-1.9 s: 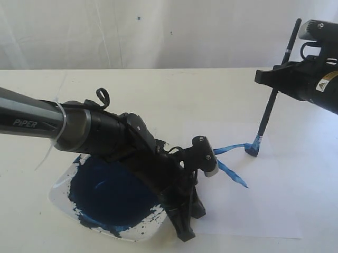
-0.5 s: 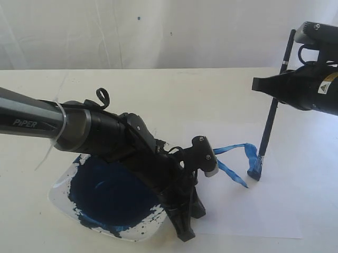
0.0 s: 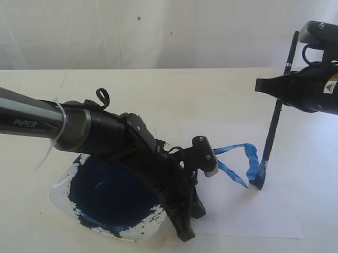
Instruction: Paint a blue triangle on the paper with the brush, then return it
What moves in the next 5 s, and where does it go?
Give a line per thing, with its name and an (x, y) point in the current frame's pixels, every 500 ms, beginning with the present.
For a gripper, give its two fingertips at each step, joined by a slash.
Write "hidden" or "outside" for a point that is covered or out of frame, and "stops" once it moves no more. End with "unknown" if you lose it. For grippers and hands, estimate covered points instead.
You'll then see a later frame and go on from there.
black paintbrush: (276, 113) (266, 114) (261, 102) (265, 111) (265, 107) (266, 104) (267, 107) (264, 108) (271, 98) (281, 85) (269, 77)
robot's left gripper: (201, 214)/(202, 216) (201, 214)/(202, 216) (201, 214)/(202, 216) (201, 214)/(202, 216) (201, 214)/(202, 216) (201, 214)/(202, 216) (201, 214)/(202, 216) (201, 214)/(202, 216) (201, 214)/(202, 216) (210, 189)/(211, 191) (109, 86)/(110, 88)
robot's right gripper: (275, 87)/(282, 88) (264, 90)/(270, 90) (261, 77)/(267, 78) (262, 86)/(269, 86) (264, 88)/(271, 88) (262, 80)/(269, 80) (266, 81)/(273, 82) (261, 83)/(268, 83) (261, 81)/(267, 81) (283, 37)/(290, 37) (305, 7)/(312, 10)

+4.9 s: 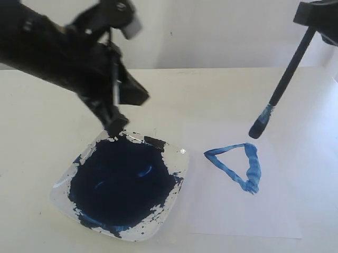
black paintbrush: (288, 75) (192, 86) (168, 79) (143, 69) (121, 77) (134, 117) (132, 140) (132, 152) stops
robot's left gripper: (143, 98)/(144, 100) (15, 87)/(17, 90) (6, 128)/(8, 130) (17, 125)/(19, 126) (17, 125)/(19, 127) (17, 125)/(19, 126) (16, 123)/(19, 124) (16, 122)/(18, 123) (16, 121)/(18, 123) (8, 116)/(11, 118) outside
robot's right gripper: (310, 8)/(318, 10) (224, 26)/(229, 31) (180, 49)/(185, 53) (180, 20)/(185, 25) (146, 28)/(150, 33) (154, 83)/(157, 87) (152, 109)/(155, 113) (153, 112)/(157, 117) (152, 109)/(159, 120) (156, 101)/(160, 108) (215, 87)/(215, 87)

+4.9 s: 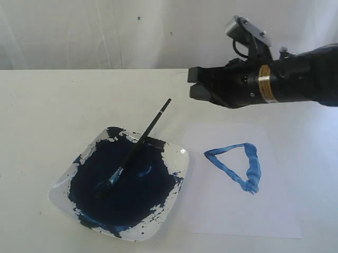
robot's left gripper: outside (4, 145)/(6, 147) (13, 176)/(15, 176) (10, 177)/(12, 179) stops
robot's right gripper: (188, 93)/(188, 93) (271, 71)/(271, 71) (273, 69)/(273, 69) outside outside outside outside outside outside outside outside

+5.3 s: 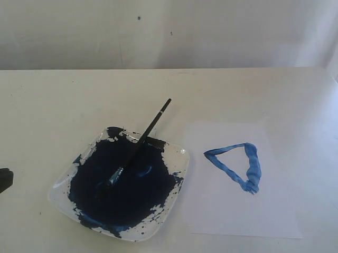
robot's left gripper: (10, 178)/(12, 179) (10, 178)/(12, 179) (10, 177)/(12, 179) (10, 177)/(12, 179) (10, 177)/(12, 179) outside outside outside outside outside outside

